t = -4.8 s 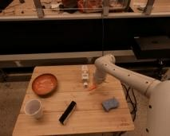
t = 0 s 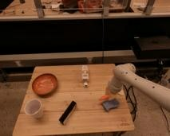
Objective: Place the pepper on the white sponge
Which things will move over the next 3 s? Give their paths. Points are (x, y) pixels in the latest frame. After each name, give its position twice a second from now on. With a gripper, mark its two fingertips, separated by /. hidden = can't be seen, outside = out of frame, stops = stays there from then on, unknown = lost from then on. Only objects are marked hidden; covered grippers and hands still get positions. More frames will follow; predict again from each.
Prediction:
small orange pepper: (105, 98) (106, 98) (107, 99) (108, 101) (109, 102) stops
robot's right gripper: (107, 96)/(106, 95) (108, 97)/(107, 96) (108, 98)/(108, 97) (111, 100)/(110, 98) (114, 105)/(108, 95) (117, 108)/(107, 92) (117, 107)/(107, 92)

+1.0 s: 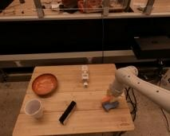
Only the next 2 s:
small orange pepper: (107, 99) (108, 101) (109, 102) stops
robot's right gripper: (108, 98)/(108, 97) (111, 100)/(110, 98) (114, 105)/(108, 95) (117, 108)/(107, 92) (117, 107)/(107, 92)

